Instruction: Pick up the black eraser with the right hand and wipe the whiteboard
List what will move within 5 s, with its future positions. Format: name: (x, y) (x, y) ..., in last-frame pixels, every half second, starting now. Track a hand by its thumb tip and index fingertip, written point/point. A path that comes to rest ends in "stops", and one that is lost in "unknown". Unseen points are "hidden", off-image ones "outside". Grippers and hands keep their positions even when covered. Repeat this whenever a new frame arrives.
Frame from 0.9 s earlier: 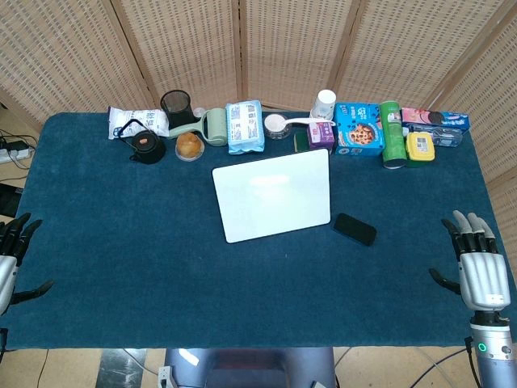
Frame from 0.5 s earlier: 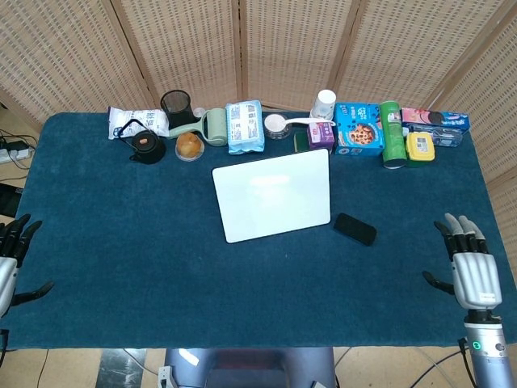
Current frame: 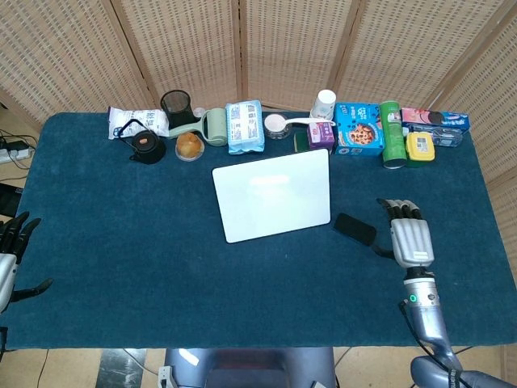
black eraser: (355, 230) (355, 230) (355, 230) (355, 229) (351, 223) (328, 204) (299, 189) (296, 188) (293, 192) stops
right robot hand: (372, 245)/(377, 199) (354, 246)/(359, 203) (344, 245)/(348, 206) (343, 240)/(349, 206) (339, 232)/(348, 200) (316, 213)/(327, 185) (287, 199)/(299, 171) (284, 197)/(296, 170) (282, 201)/(291, 170) (283, 204)/(290, 170) (291, 205)/(299, 169)

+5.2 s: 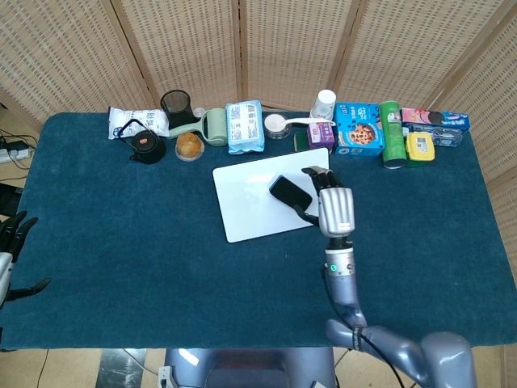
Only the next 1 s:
right robot hand: (294, 206)/(302, 169) (346, 229)/(344, 190) (403, 264)/(406, 221)

